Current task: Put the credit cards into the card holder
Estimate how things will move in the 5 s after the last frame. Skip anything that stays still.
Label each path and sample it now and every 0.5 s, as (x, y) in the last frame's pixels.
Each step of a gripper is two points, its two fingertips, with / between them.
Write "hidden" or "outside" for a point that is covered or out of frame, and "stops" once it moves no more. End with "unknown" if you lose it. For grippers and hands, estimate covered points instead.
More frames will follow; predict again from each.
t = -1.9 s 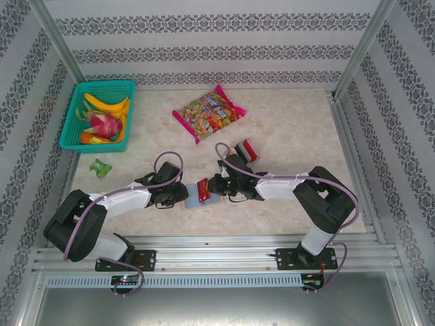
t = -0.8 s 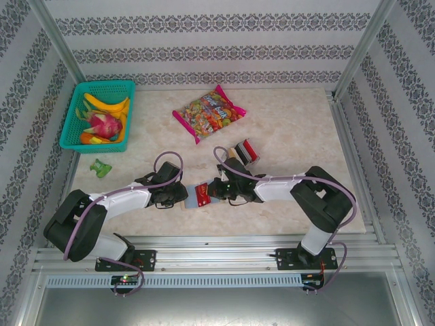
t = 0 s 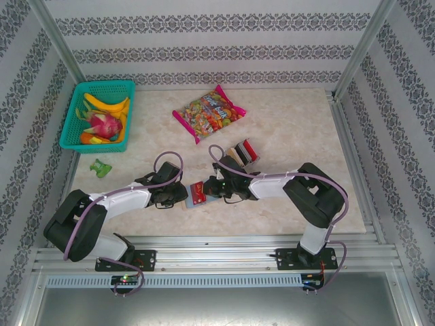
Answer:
robot's left gripper: (180, 197)/(185, 195) (180, 197)/(185, 195) (180, 197)/(185, 195) (180, 196)/(186, 194) (180, 184)/(189, 181) (205, 163)/(217, 158) (217, 161)/(227, 155) stops
robot's right gripper: (203, 191)/(204, 191) (202, 193)/(206, 194) (198, 193)/(201, 194) (197, 193)/(200, 194) (222, 164)/(229, 163) (241, 156)/(249, 153) (240, 155)/(248, 152) (242, 154)/(249, 151) (243, 153)/(250, 149) stops

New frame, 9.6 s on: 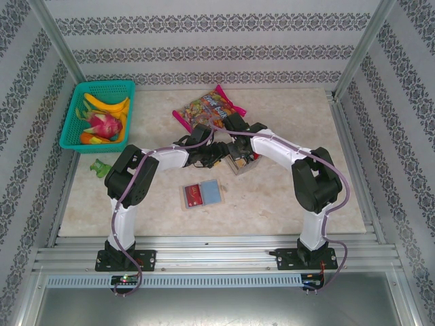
black credit card: hidden hidden (240, 146) (234, 144) (231, 142) (225, 145) (211, 155) (194, 170) (190, 179) (195, 187) (197, 190)
robot's left gripper: (220, 160)/(229, 154) (218, 159)/(227, 152) (213, 156)/(223, 148) (221, 149)/(226, 143) (224, 145)/(225, 144) (219, 148)/(219, 147) (199, 156)/(199, 156) (185, 177)/(185, 177) (184, 182)/(184, 182) (190, 188)/(191, 188) (192, 190)/(193, 189)
robot's right gripper: (240, 152)/(242, 151) (243, 147)/(243, 147) (248, 145)/(248, 145) (238, 141)/(238, 141) (237, 141)/(238, 141) (236, 139)/(239, 144) (240, 156)/(245, 159) (229, 178)/(235, 179) (224, 184)/(227, 185) (211, 188)/(214, 187) (219, 190)/(223, 190)

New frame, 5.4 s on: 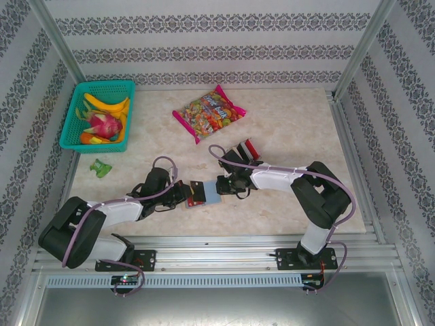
black credit card: (198, 192) (200, 193) (200, 194) (207, 192) stops
robot's left gripper: (193, 192)/(193, 192) (195, 195)/(196, 195) (195, 196)/(196, 196) (201, 193)/(202, 193) (204, 194)/(207, 193) (194, 180)/(205, 177) (207, 170)/(217, 163) (207, 168)/(216, 161) stops
robot's right gripper: (220, 190)/(223, 190) (220, 190)/(223, 190) (220, 190)/(223, 190) (219, 190)/(222, 190) (219, 190)/(222, 190) (230, 159)/(237, 159) (237, 158)/(243, 155) (235, 159)/(241, 155) (239, 155)/(242, 153) (238, 154)/(239, 154) (236, 156)/(236, 156)

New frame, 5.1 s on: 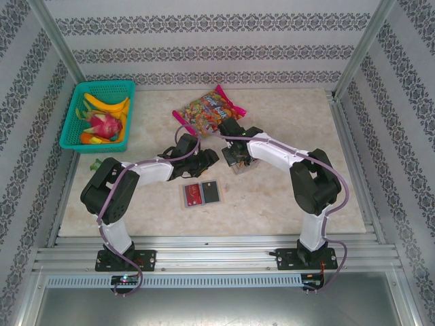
robot's left gripper: (207, 167)/(217, 160) (207, 167)/(217, 160) (207, 167)/(217, 160) (200, 164)/(211, 157) (175, 180)/(188, 173) (170, 195)/(183, 188) (176, 197)/(187, 191) (178, 198)/(186, 194) stops
robot's right gripper: (236, 156)/(236, 156) (234, 157)/(236, 157) (234, 159)/(235, 158) (239, 148)/(240, 148) (212, 179)/(212, 179) (219, 184)/(219, 184) (221, 187)/(222, 187) (218, 186)/(219, 186) stops

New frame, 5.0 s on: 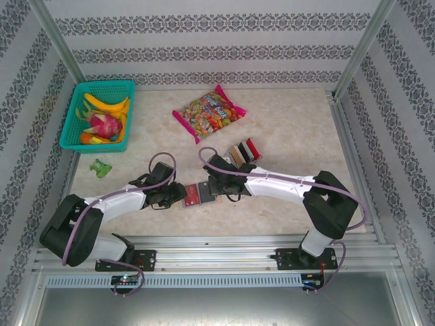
robot's left gripper: (178, 198)/(185, 195) (178, 198)/(185, 195) (178, 198)/(185, 195) (178, 198)/(185, 195) (178, 198)/(185, 195) (178, 198)/(185, 195) (178, 198)/(184, 195) (178, 198)/(184, 195) (178, 198)/(184, 195) (170, 192)/(180, 187) (176, 197)/(185, 193)
robot's right gripper: (216, 186)/(217, 186) (214, 185)/(215, 184) (214, 184)/(215, 184) (213, 184)/(215, 184) (216, 187)/(217, 187) (218, 187)/(219, 187) (217, 188)/(218, 188) (214, 185)/(216, 185) (203, 184)/(204, 184) (207, 187)/(208, 188) (206, 190)/(207, 191)

